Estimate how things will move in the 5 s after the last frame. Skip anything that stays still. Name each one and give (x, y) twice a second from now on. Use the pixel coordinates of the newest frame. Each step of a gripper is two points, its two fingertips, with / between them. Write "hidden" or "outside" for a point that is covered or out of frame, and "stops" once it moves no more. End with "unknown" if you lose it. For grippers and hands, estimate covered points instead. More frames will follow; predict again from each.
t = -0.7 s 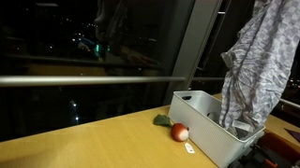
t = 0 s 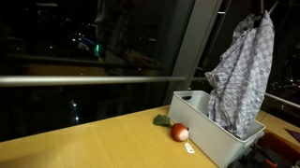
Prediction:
purple checkered cloth: (241, 80) (223, 112) (217, 124) stops
gripper: (258, 28)/(257, 28) (252, 46)/(248, 46) (251, 50)/(242, 51) (227, 63)/(221, 68) (203, 79)/(203, 90) (182, 92)/(186, 106) (172, 101)/(177, 114) (169, 106)/(174, 119) (173, 118)/(179, 132) (177, 130)/(182, 141) (181, 132)/(183, 136)

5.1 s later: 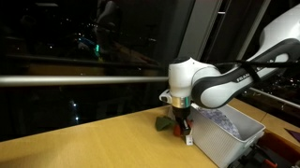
red plush radish with green leaves: (176, 126) (187, 94) (208, 80) (218, 85) (220, 99) (221, 114) (222, 119) stops
gripper: (181, 131)/(183, 134) (190, 101)/(191, 104) (219, 76)/(220, 78) (224, 88)/(226, 92) (230, 84)/(235, 94) (240, 74)/(246, 85) stops

